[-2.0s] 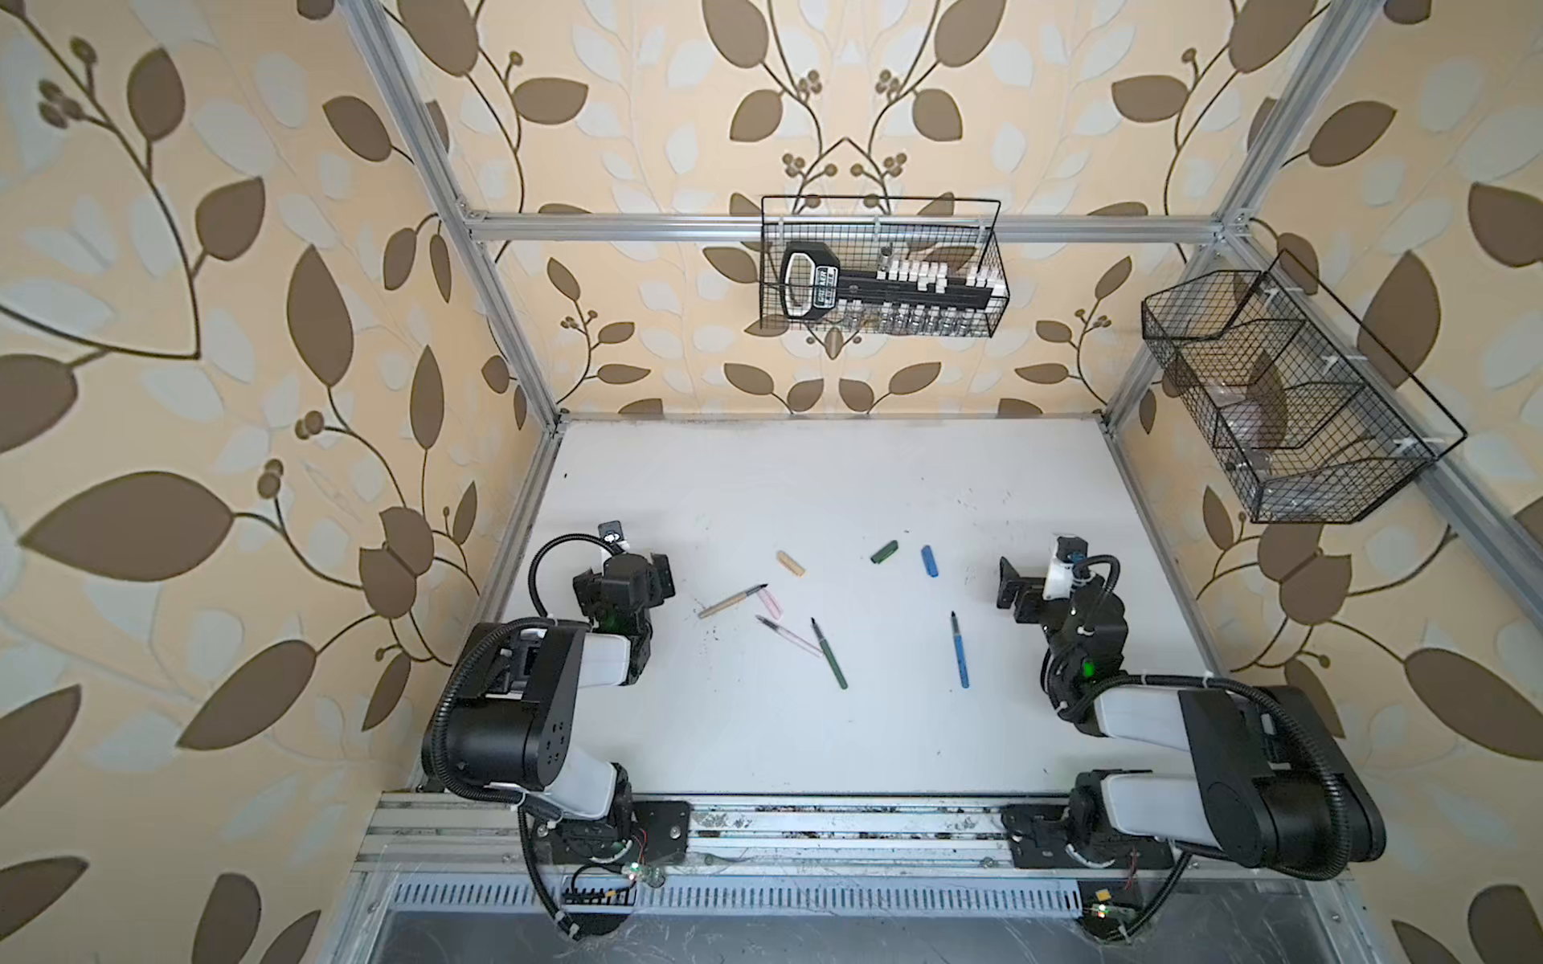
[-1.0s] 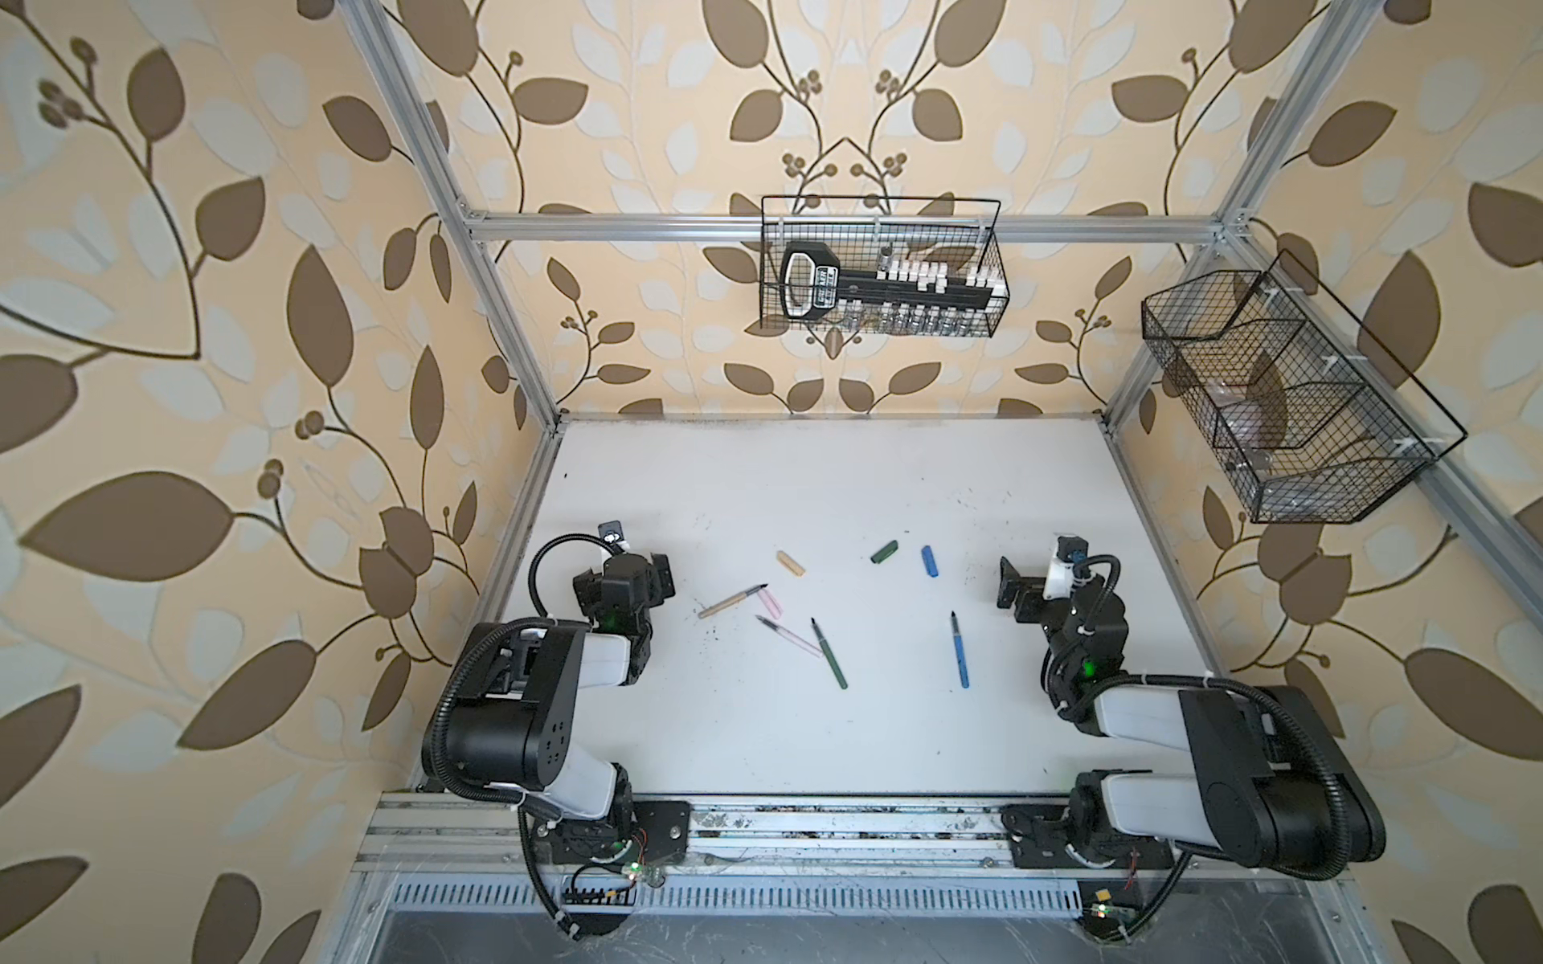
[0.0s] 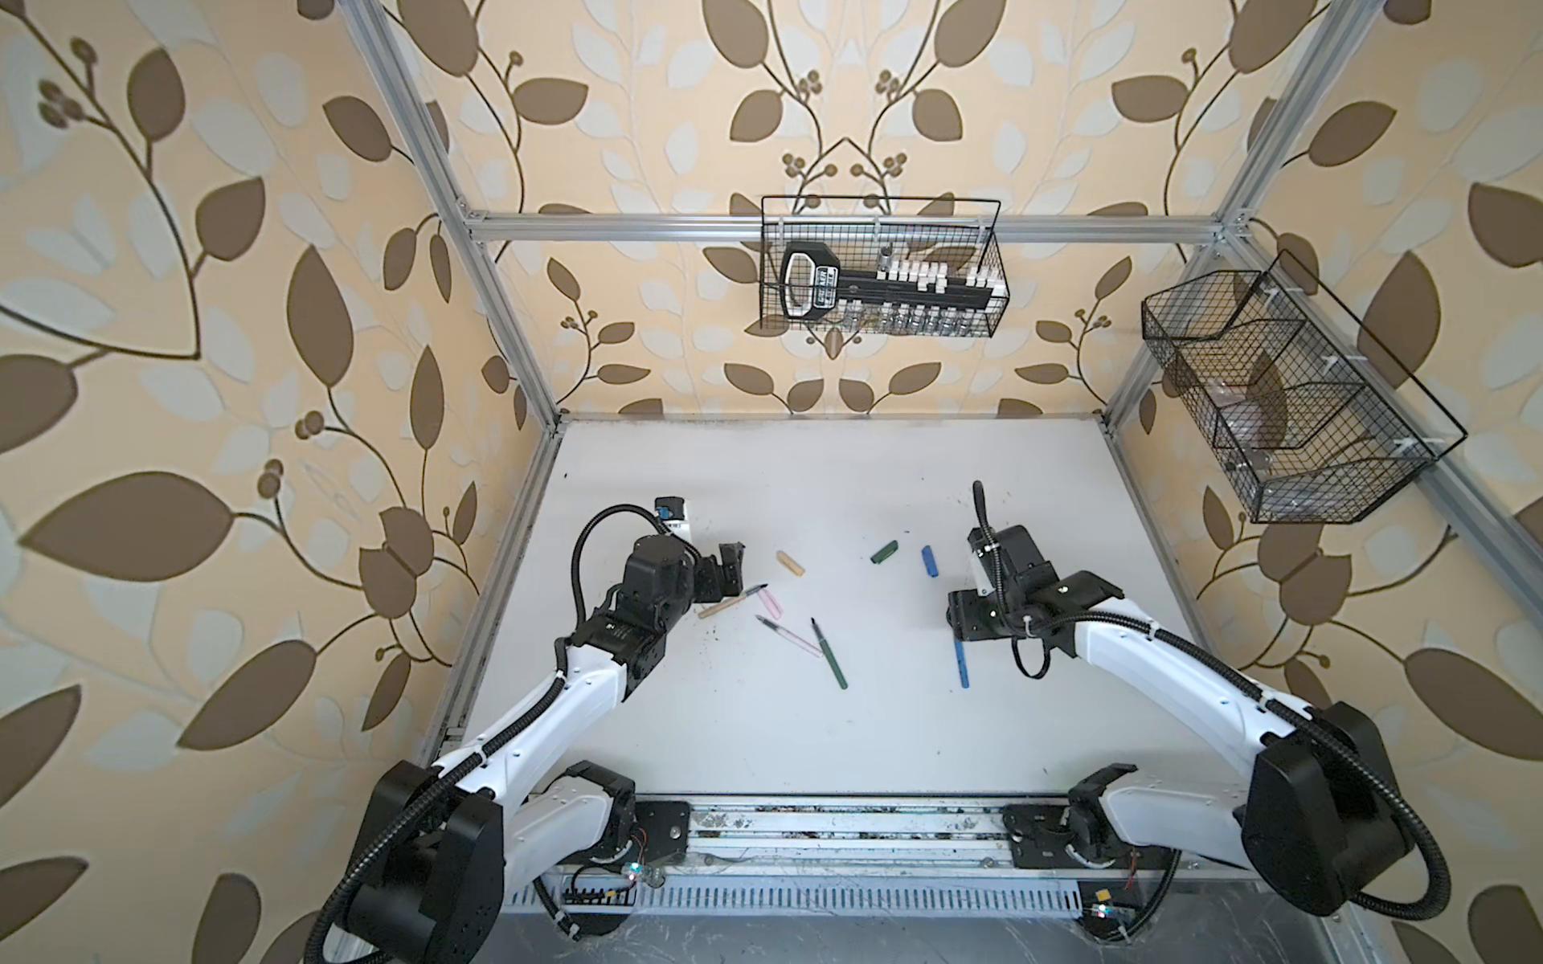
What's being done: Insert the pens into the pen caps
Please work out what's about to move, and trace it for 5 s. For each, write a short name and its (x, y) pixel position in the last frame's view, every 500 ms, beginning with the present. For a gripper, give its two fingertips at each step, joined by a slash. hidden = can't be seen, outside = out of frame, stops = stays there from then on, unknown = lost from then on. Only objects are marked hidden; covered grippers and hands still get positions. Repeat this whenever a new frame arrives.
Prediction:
blue pen: (960, 651) (960, 651) (960, 651) (960, 649) (960, 638) (916, 609) (888, 592) (878, 588) (868, 583) (856, 587) (844, 590)
robot's left gripper: (681, 551)/(738, 548) (696, 549)/(751, 549) (695, 552)/(750, 552) (693, 551)/(748, 550) (710, 561)/(763, 562) (787, 575)/(824, 585) (850, 601)/(877, 616) (863, 606)/(880, 615) (873, 607)/(875, 609) (859, 611)/(862, 612) (846, 613)/(850, 616)
robot's right gripper: (950, 616)/(991, 612) (947, 643)/(977, 639) (946, 642)/(970, 639) (951, 634)/(958, 633) (953, 627)/(956, 627) (922, 589)/(925, 589) (880, 571)/(882, 571) (870, 564)/(872, 564) (867, 567)/(869, 567) (906, 524)/(929, 526) (933, 549)/(962, 548)

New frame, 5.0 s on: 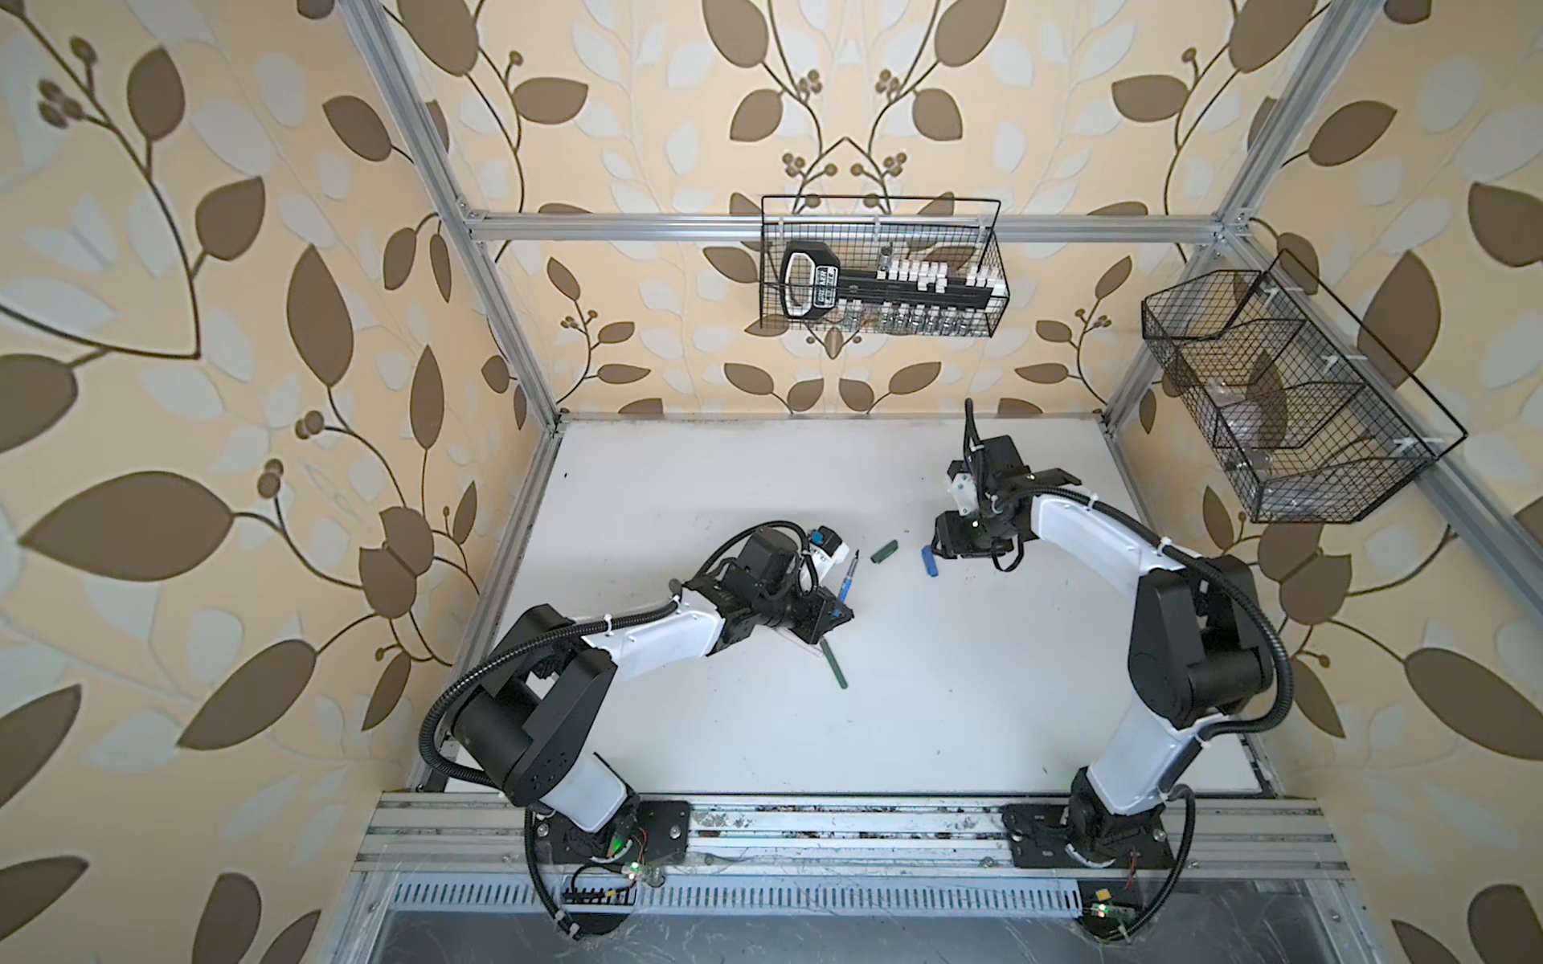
blue pen: (844, 590) (849, 595) (846, 595) (846, 595) (846, 593) (861, 593) (880, 593) (892, 597) stops
blue pen cap: (928, 562) (928, 562) (928, 562) (931, 562) (940, 566) (933, 557) (920, 539) stops
robot's left gripper: (846, 613)/(850, 616) (846, 620)/(850, 623) (845, 619)/(849, 622) (845, 617)/(849, 620) (846, 615)/(850, 618) (862, 620)/(865, 622) (882, 622)/(885, 625) stops
robot's right gripper: (933, 549)/(962, 548) (923, 566)/(948, 561) (921, 563)/(942, 558) (925, 562)/(934, 559) (935, 566)/(944, 565) (929, 556)/(936, 557) (915, 539)/(919, 540) stops

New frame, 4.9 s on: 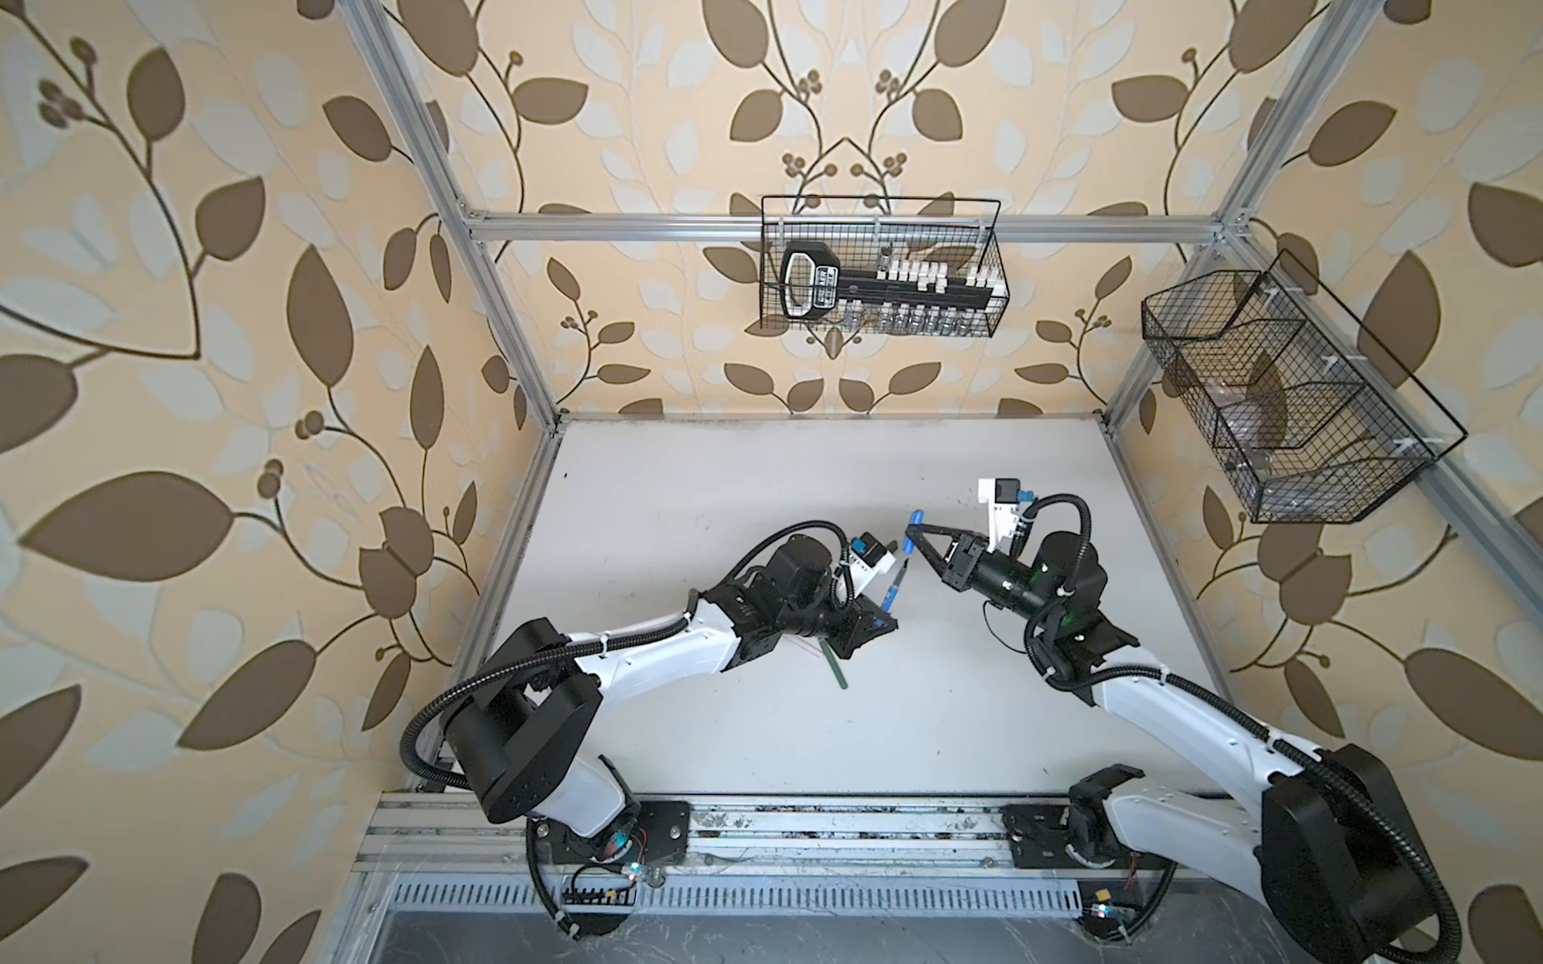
blue pen: (894, 593) (894, 593) (892, 593) (892, 593) (891, 592) (890, 589) (892, 578) (897, 566) stops
robot's right gripper: (909, 529)/(913, 529) (909, 531)/(913, 531) (908, 534)/(912, 534) (908, 534)/(912, 534) (905, 537)/(909, 536) (906, 542)/(909, 541) (900, 559)/(911, 552) (935, 545)/(947, 536) (915, 544)/(923, 533) (903, 541)/(909, 531) (903, 524)/(905, 515)

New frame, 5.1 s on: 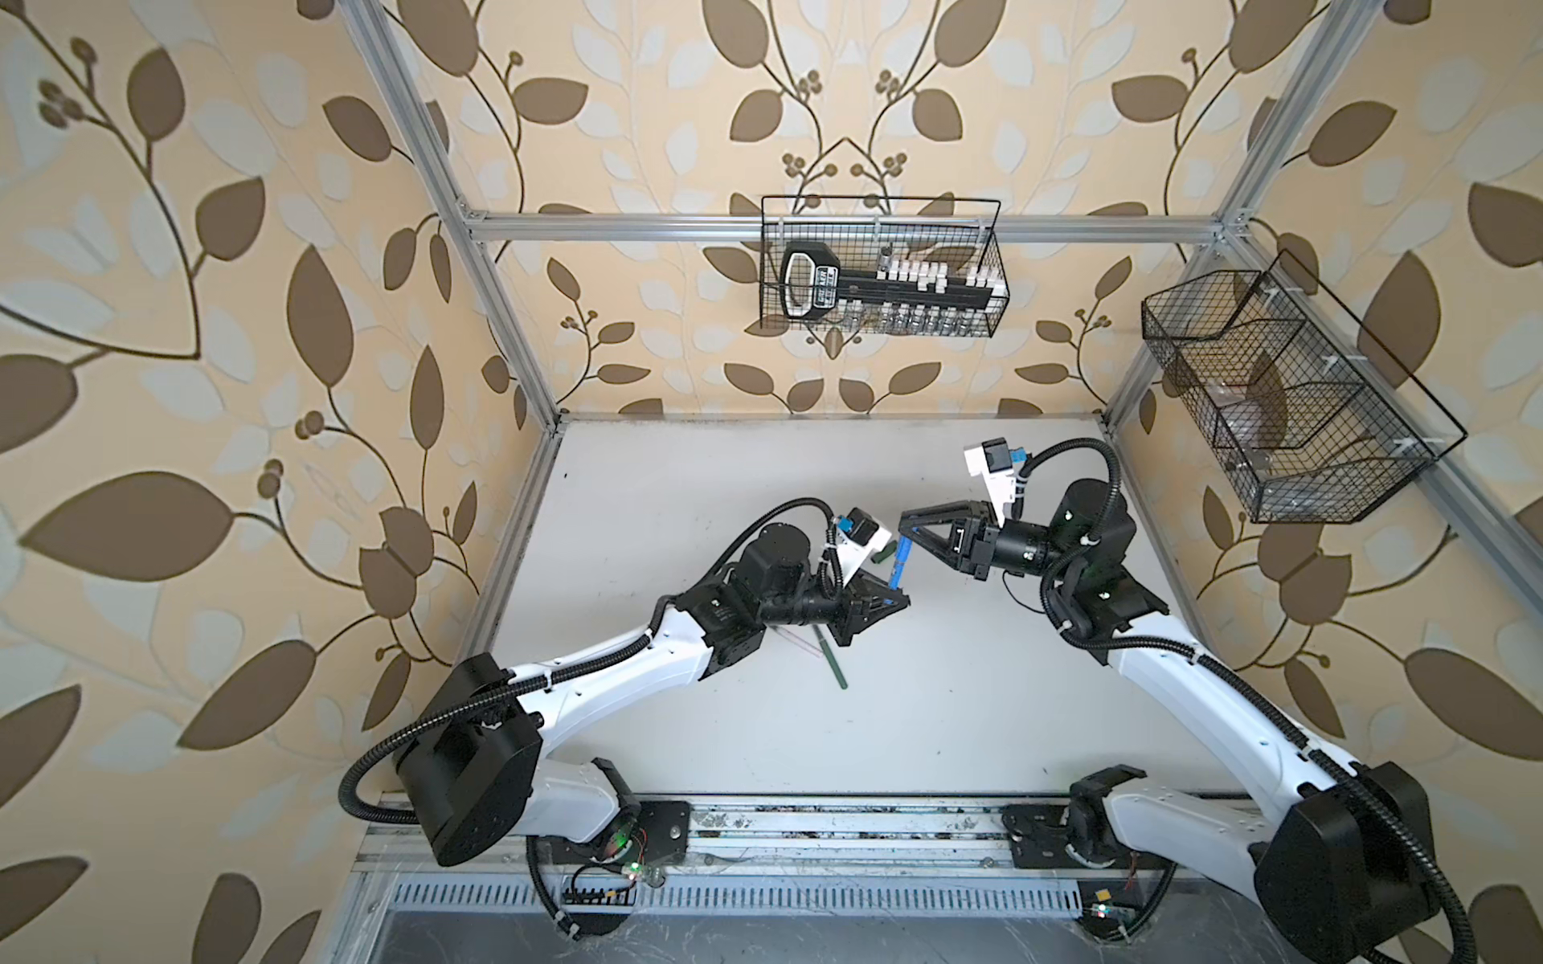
blue pen: (899, 562) (899, 562) (907, 535) (911, 535) (919, 537) (915, 543) stops
blue pen cap: (907, 533) (909, 533) (916, 506) (921, 506) (931, 509) (927, 517) stops
robot's left gripper: (903, 597)/(906, 601) (900, 588)/(904, 593) (908, 554)/(911, 558) (913, 553)/(916, 558) (919, 562)/(921, 567) (919, 576)/(922, 580) (918, 575)/(921, 579) (920, 578)/(923, 583) (916, 570)/(919, 574) stops
robot's right gripper: (901, 525)/(902, 518) (900, 521)/(901, 519) (911, 500)/(912, 497) (917, 499)/(919, 495) (929, 534)/(932, 519) (922, 531)/(924, 519) (941, 523)/(948, 514) (921, 522)/(925, 515) (919, 518)/(920, 516) stops

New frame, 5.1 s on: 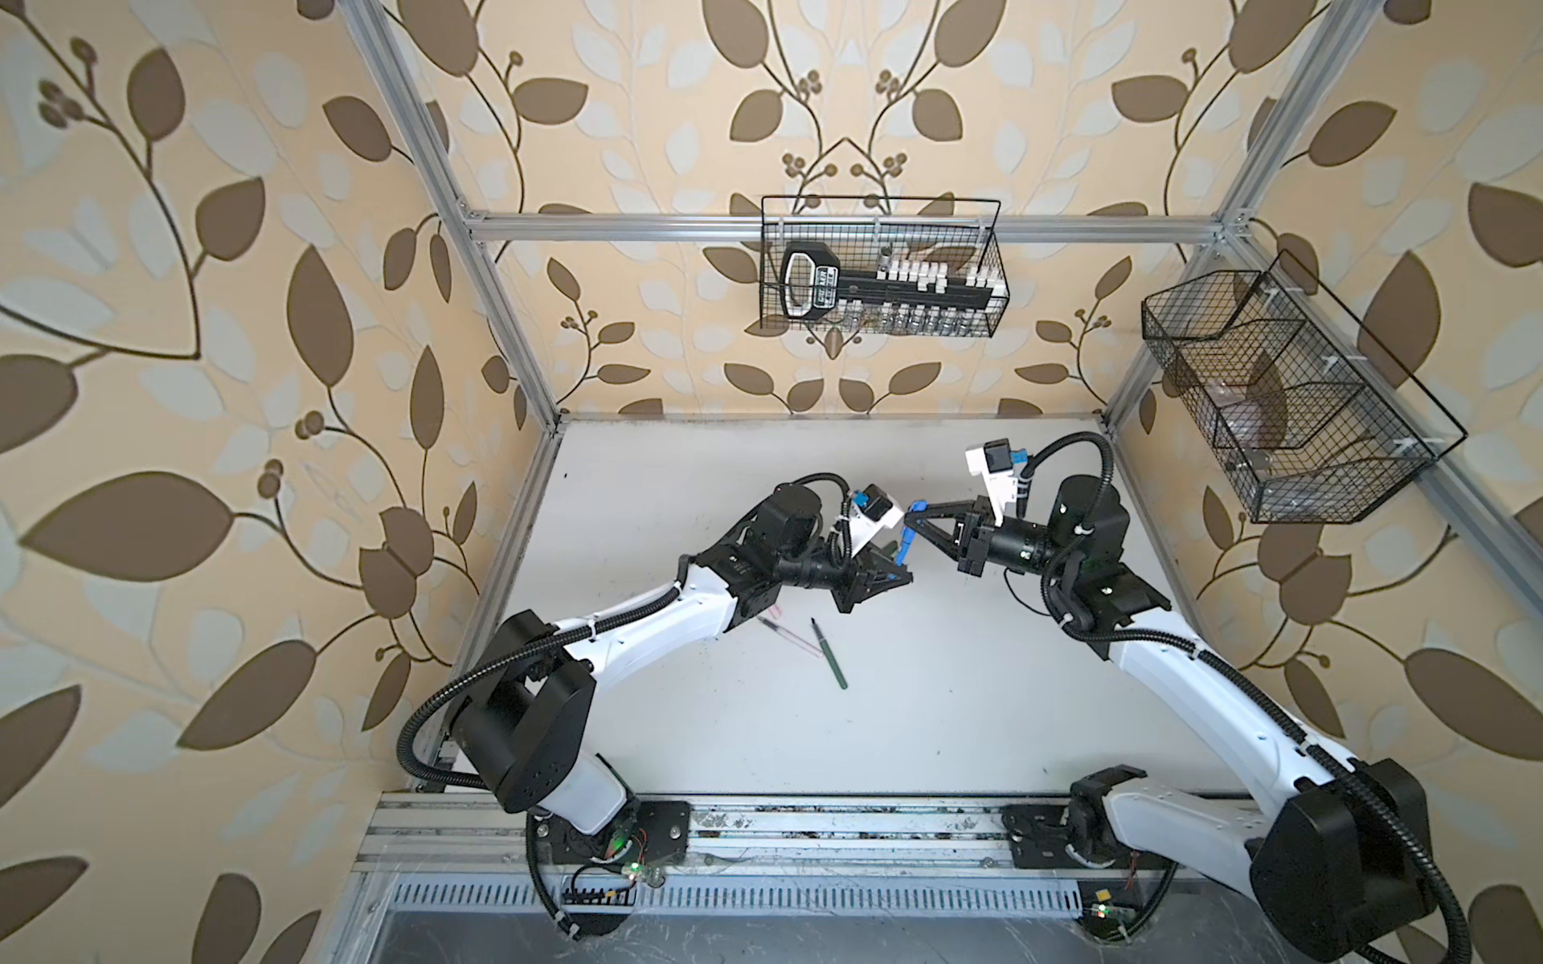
blue pen: (904, 545) (902, 535) (921, 559) (977, 579) (1000, 593) (999, 590) (991, 594) (984, 600) hidden hidden (984, 600)
blue pen cap: (914, 518) (914, 509) (938, 521) (982, 542) (996, 556) (991, 554) hidden hidden hidden (972, 566) (972, 566)
robot's left gripper: (905, 567)/(908, 572) (899, 553)/(903, 558) (889, 497)/(914, 522) (784, 526)/(840, 551) (730, 558)/(789, 574) (721, 553)/(782, 566) (695, 541)/(759, 547) (646, 553)/(712, 547) (655, 555)/(720, 551) (663, 554)/(728, 552) (669, 557)/(733, 555)
robot's right gripper: (905, 520)/(906, 519) (904, 511)/(905, 509) (933, 515)/(935, 515) (981, 559)/(984, 559) (997, 559)/(1001, 559) (989, 560)/(1012, 559) (989, 533)/(1017, 532) (913, 563)/(941, 555) (858, 584)/(897, 566) (830, 636)/(864, 614) (813, 633)/(845, 615)

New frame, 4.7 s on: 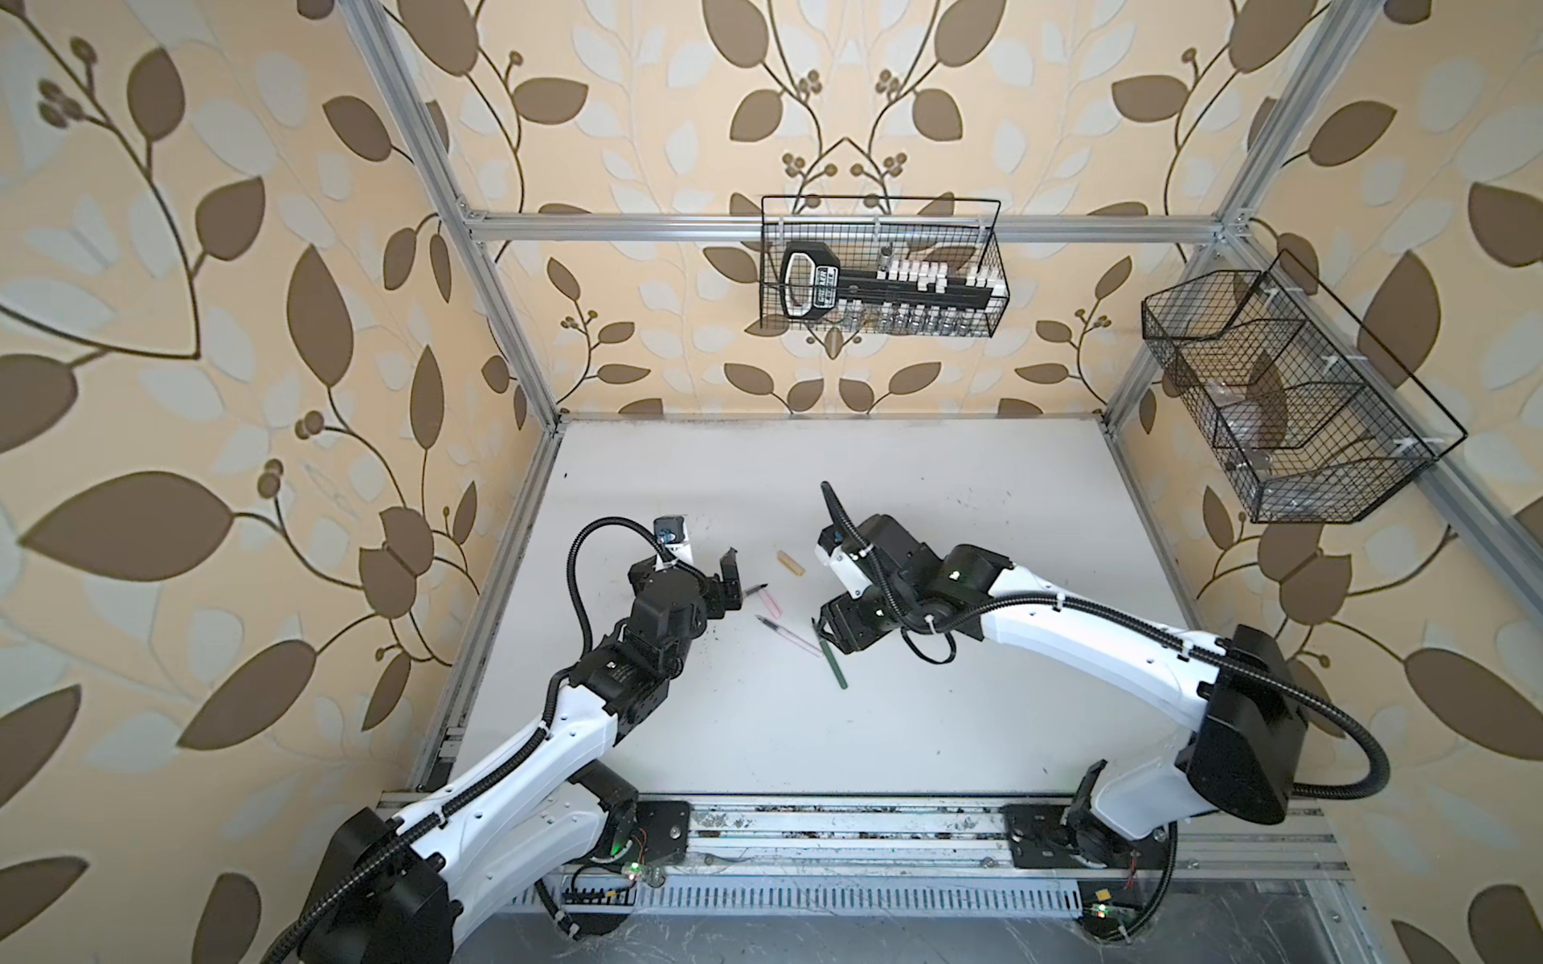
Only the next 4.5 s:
green pen: (829, 653) (829, 653) (829, 653) (829, 653) (842, 639) (857, 621) (872, 604) (860, 590) (848, 584) (844, 583)
robot's left gripper: (668, 556)/(732, 554) (669, 557)/(733, 555) (675, 559)/(738, 560) (678, 561)/(741, 562) (684, 564)/(746, 568) (702, 566)/(762, 574) (746, 574)/(799, 587) (810, 586)/(848, 602) (836, 588)/(858, 598) (849, 591)/(860, 595)
robot's right gripper: (820, 630)/(852, 611) (812, 641)/(839, 627) (813, 647)/(834, 638) (814, 636)/(830, 629) (819, 633)/(827, 630) (838, 620)/(841, 619) (869, 582)/(871, 582) (864, 563)/(866, 563) (847, 562)/(848, 562) (845, 558)/(846, 558)

